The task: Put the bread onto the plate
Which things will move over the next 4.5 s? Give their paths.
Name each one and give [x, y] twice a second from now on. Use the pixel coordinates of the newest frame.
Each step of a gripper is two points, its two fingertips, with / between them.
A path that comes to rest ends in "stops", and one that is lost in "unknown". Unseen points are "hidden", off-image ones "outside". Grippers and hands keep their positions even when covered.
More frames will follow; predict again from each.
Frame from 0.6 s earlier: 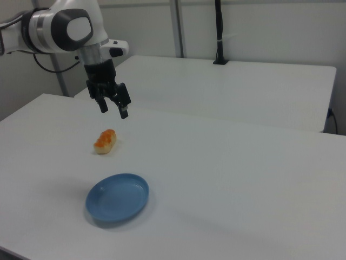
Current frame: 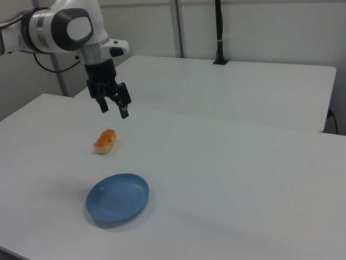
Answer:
golden bread roll: [105, 142] [105, 142] [105, 142] [105, 142] [106, 142] [106, 139] [106, 144] [108, 156] [113, 174] [118, 192]
black robot gripper: [105, 112]/[125, 117] [100, 119]/[119, 124] [94, 127]/[113, 130] [94, 134]/[113, 138] [99, 141]/[117, 145] [101, 137]/[114, 141] [101, 141]/[113, 146] [102, 153]/[116, 158] [106, 168]/[124, 172] [110, 183]/[133, 187]

